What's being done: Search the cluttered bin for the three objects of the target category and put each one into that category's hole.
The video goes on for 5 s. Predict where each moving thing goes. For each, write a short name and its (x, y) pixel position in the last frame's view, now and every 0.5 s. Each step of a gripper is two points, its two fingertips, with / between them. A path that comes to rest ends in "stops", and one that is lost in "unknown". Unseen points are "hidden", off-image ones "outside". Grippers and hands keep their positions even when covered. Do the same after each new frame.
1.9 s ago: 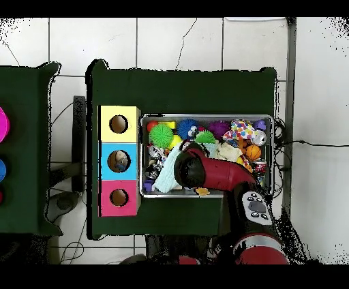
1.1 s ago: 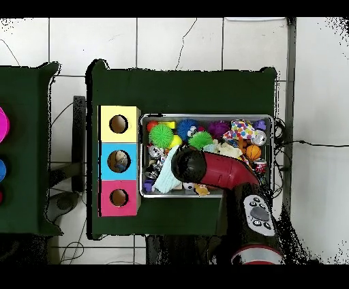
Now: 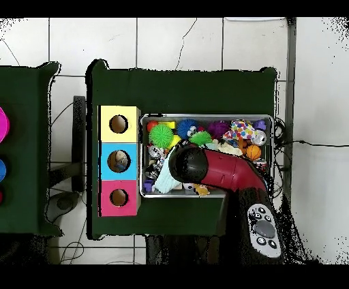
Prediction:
light blue knitted hat: (179, 163) (182, 163) (187, 160) (189, 159) (193, 158) (196, 159) (199, 159) (202, 156) (207, 151) (214, 147) (229, 148)
gripper: (196, 148)/(196, 148) (199, 153)/(199, 153) (205, 152)/(205, 152) (208, 153)/(208, 153) (208, 161)/(208, 161) (209, 163)/(209, 163) (212, 161)/(212, 161) (220, 157)/(220, 157) (230, 151)/(230, 151) (239, 147)/(239, 147) (255, 150)/(255, 150)

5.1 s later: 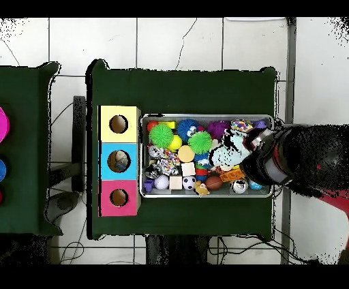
light blue knitted hat: (231, 148) (233, 144) (228, 140) (224, 143) (222, 144) (222, 144) (221, 144) (216, 144) (191, 145) (179, 144) (180, 143)
gripper: (257, 150)/(257, 150) (262, 143)/(262, 143) (246, 138)/(246, 138) (233, 145)/(233, 145) (229, 149)/(229, 149) (229, 148)/(229, 148) (228, 148)/(228, 148) (218, 144)/(218, 144) (182, 141)/(182, 141) (165, 141)/(165, 141) (174, 140)/(174, 140)

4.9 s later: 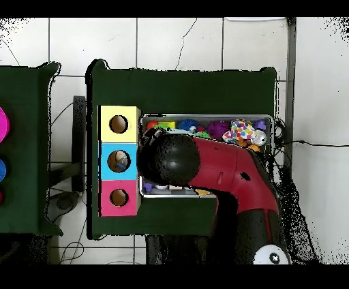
light blue knitted hat: (176, 143) (188, 141) (212, 148) (216, 149) (212, 150) (208, 151) (207, 151) (208, 151) (209, 151) (212, 151) (213, 149)
gripper: (171, 141)/(171, 141) (199, 140)/(199, 140) (243, 147)/(243, 147) (248, 150)/(248, 150) (240, 149)/(240, 149) (221, 151)/(221, 151) (218, 154)/(218, 154) (221, 155)/(221, 155) (226, 152)/(226, 152) (243, 147)/(243, 147) (244, 143)/(244, 143)

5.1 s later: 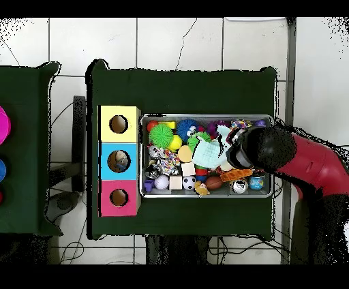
light blue knitted hat: (213, 149) (210, 149) (208, 149) (208, 149) (213, 148) (219, 148) (216, 148) (213, 149) (211, 149) (210, 149) (206, 151)
gripper: (241, 143)/(241, 143) (227, 138)/(227, 138) (220, 137)/(220, 137) (223, 136)/(223, 136) (245, 142)/(245, 142) (252, 146)/(252, 146) (243, 143)/(243, 143) (229, 139)/(229, 139) (224, 138)/(224, 138) (223, 139)/(223, 139) (209, 147)/(209, 147)

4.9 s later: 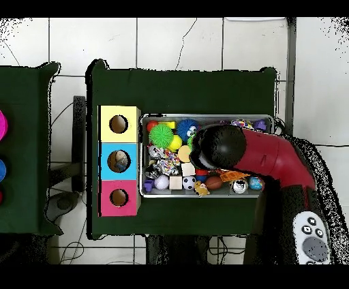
light blue knitted hat: (208, 151) (196, 151) (188, 152) (188, 152) (190, 153) stops
pink bowl: (2, 126) (2, 126) (2, 126) (2, 126) (2, 126) (2, 126) (2, 126) (2, 124) (2, 122) (2, 120) (1, 115)
gripper: (213, 145)/(213, 145) (189, 150)/(189, 150) (179, 149)/(179, 149) (186, 147)/(186, 147) (190, 150)/(190, 150) (192, 151)/(192, 151) (193, 149)/(196, 151) (191, 142)/(201, 149) (205, 137)/(214, 145) (250, 140)/(257, 149) (240, 141)/(248, 149)

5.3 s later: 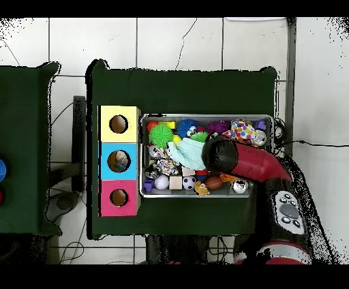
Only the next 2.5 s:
polka dot cloth: (241, 130) (241, 130) (247, 130) (251, 129) (245, 129) (243, 129)
gripper: (221, 136)/(229, 142) (213, 134)/(221, 140) (236, 136)/(244, 143) (249, 135)/(257, 143) (233, 131)/(241, 138) (228, 128)/(235, 134)

